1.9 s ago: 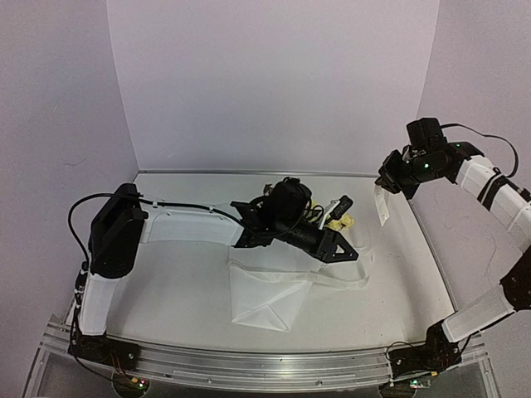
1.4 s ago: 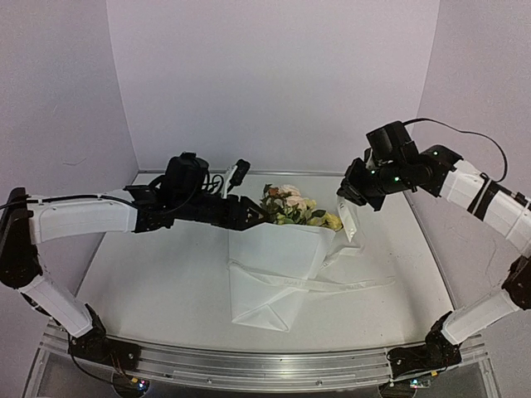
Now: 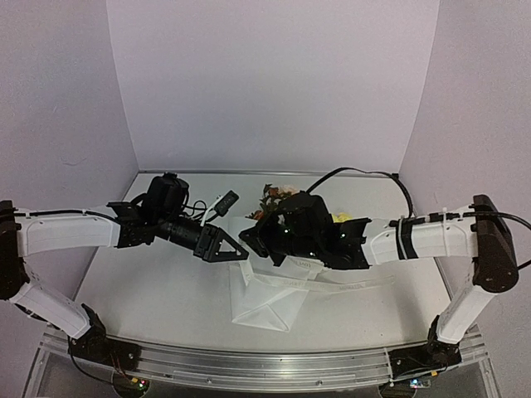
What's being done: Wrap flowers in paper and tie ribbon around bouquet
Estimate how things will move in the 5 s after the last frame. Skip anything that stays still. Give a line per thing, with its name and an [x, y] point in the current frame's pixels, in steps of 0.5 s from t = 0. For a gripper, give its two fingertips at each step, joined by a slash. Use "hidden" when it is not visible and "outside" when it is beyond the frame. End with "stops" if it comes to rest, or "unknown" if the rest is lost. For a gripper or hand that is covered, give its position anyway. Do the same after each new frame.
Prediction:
cream printed ribbon: [297, 279] [297, 279] [296, 279] [293, 279] [293, 280] [294, 283] [298, 287] [303, 290] [303, 290] [303, 292] [303, 295]
robot's left gripper: [242, 252]/[247, 256] [243, 257]/[244, 257] [243, 265]/[243, 265] [228, 266]/[228, 266] [226, 274]/[226, 274] [228, 272]/[228, 272] [226, 255]/[231, 266] [221, 248]/[234, 249] [232, 266]/[244, 256] [234, 271]/[244, 260] [238, 270]/[242, 266]
robot's right gripper: [241, 236]/[241, 236] [240, 245]/[240, 245] [254, 239]/[269, 250] [251, 268]/[269, 258] [234, 267]/[250, 252] [240, 266]/[242, 263] [252, 276]/[252, 276] [262, 283]/[262, 283] [267, 281]/[267, 281] [262, 291]/[262, 291] [260, 304]/[260, 304]

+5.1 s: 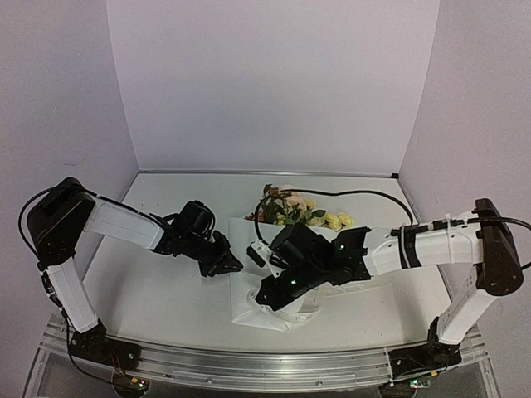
cream printed ribbon: [303, 295] [303, 294] [303, 294] [302, 292] [302, 292] [301, 292] [300, 292] [300, 290] [297, 281] stops
robot's left gripper: [240, 268]/[242, 266] [244, 264]/[244, 264] [246, 256]/[246, 256] [244, 262]/[244, 262] [239, 270]/[244, 265] [240, 273]/[240, 272] [238, 272]/[239, 272] [230, 257]/[238, 250] [233, 243]/[242, 238] [241, 241]/[248, 237] [241, 236]/[241, 235]
robot's right gripper: [258, 301]/[258, 301] [257, 292]/[257, 292] [261, 297]/[261, 297] [263, 275]/[263, 275] [262, 275]/[270, 274] [256, 264]/[272, 262] [253, 273]/[264, 272] [258, 259]/[258, 259] [238, 232]/[238, 232] [231, 232]/[231, 232] [253, 234]/[274, 244]

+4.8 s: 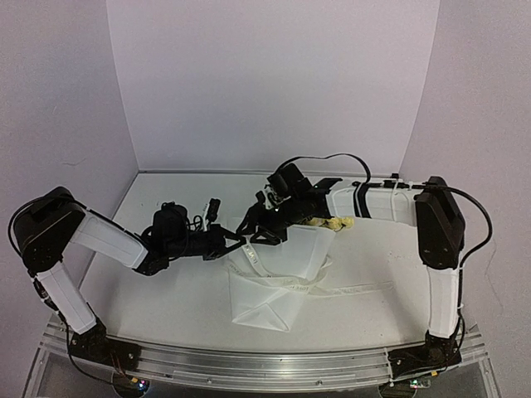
cream printed ribbon: [295, 282] [292, 279] [291, 279] [291, 279] [288, 276] [284, 276] [284, 276] [284, 270] [284, 263] [281, 262] [277, 263]
robot's left gripper: [245, 240]/[245, 240] [234, 230]/[234, 230] [231, 234]/[231, 234] [227, 236]/[227, 236] [204, 229]/[204, 229] [205, 234]/[205, 234] [202, 234]/[202, 234] [202, 231]/[202, 231] [195, 235]/[195, 235] [171, 248]/[171, 248] [157, 255]/[157, 255]
robot's right gripper: [237, 234]/[249, 240] [320, 261]/[340, 271] [353, 283]/[375, 291] [361, 287]/[362, 287] [374, 266]/[374, 266] [316, 278]/[330, 275] [306, 299]/[322, 289] [314, 287]/[324, 281] [330, 279]/[330, 279] [349, 278]/[349, 278] [362, 280]/[362, 280]

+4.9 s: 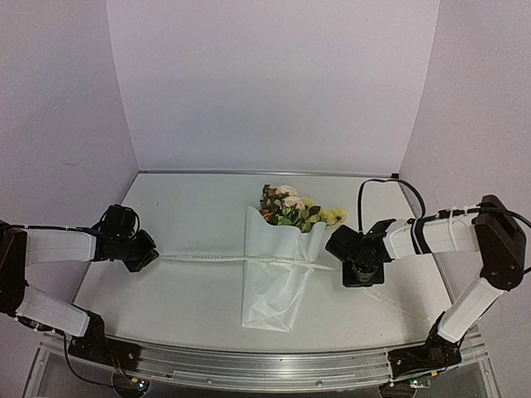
paper-wrapped flower bouquet: [282, 255] [282, 256] [280, 253] [275, 250] [271, 249] [273, 251] [273, 251] [273, 251] [272, 251] [270, 251] [263, 252]
cream printed ribbon: [275, 262] [286, 266] [276, 264] [265, 266] [260, 268] [263, 268] [265, 268] [265, 268] [266, 267] [267, 268] [263, 272]
robot's left gripper: [157, 254]/[157, 254] [185, 241]/[185, 241] [170, 252]/[170, 252] [125, 267]/[125, 267] [118, 264]/[118, 264] [116, 253]/[123, 237] [177, 266]/[185, 248] [224, 280]/[225, 257] [241, 266]/[241, 250] [233, 254]/[233, 254] [211, 257]/[211, 257]
robot's right gripper: [360, 279]/[360, 279] [351, 275]/[351, 275] [357, 277]/[357, 277] [387, 274]/[387, 274] [386, 273]/[386, 273] [372, 257]/[393, 269] [320, 269]/[340, 268] [303, 290]/[323, 278] [295, 294]/[314, 278] [300, 277]/[300, 277] [306, 272]/[306, 272]

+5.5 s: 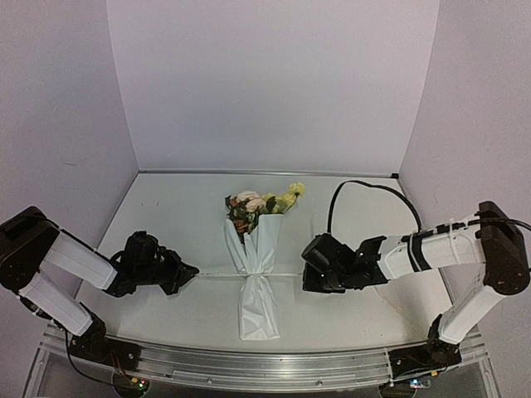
robot's left gripper: [195, 270]/[195, 270] [193, 267]/[193, 267] [195, 269]/[195, 269] [189, 256]/[189, 256] [210, 238]/[210, 238] [239, 232]/[239, 232] [245, 237]/[245, 237] [246, 236]/[246, 236] [244, 238]/[249, 231] [215, 226]/[221, 219] [230, 231]/[237, 227]
robot's right gripper: [312, 279]/[312, 279] [318, 280]/[318, 280] [322, 285]/[322, 285] [309, 289]/[309, 289] [306, 284]/[326, 284] [251, 247]/[271, 247] [235, 246]/[255, 244] [236, 242]/[246, 242] [244, 242]/[244, 242] [246, 258]/[246, 258] [245, 265]/[245, 265]

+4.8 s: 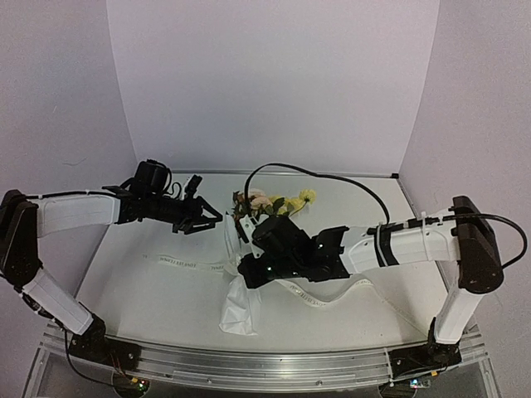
cream printed ribbon: [267, 276] [267, 276] [267, 276] [267, 276] [267, 276] [267, 276] [267, 276] [267, 276] [267, 276] [261, 270] [253, 261]
robot's left gripper: [215, 224]/[222, 218] [244, 250]/[247, 249] [235, 256]/[240, 255] [238, 228]/[245, 228] [239, 249]/[247, 249] [245, 246]/[252, 246] [249, 249]/[254, 249] [252, 249]/[253, 249] [249, 245]/[249, 245] [249, 243]/[249, 243] [244, 243]/[244, 243]
robot's right gripper: [241, 268]/[241, 268] [248, 264]/[248, 264] [252, 264]/[252, 264] [256, 265]/[256, 265] [257, 267]/[257, 267] [254, 264]/[254, 264] [252, 260]/[252, 260] [248, 258]/[257, 257] [324, 280]/[341, 284] [351, 285]/[365, 292] [341, 255]/[341, 255]

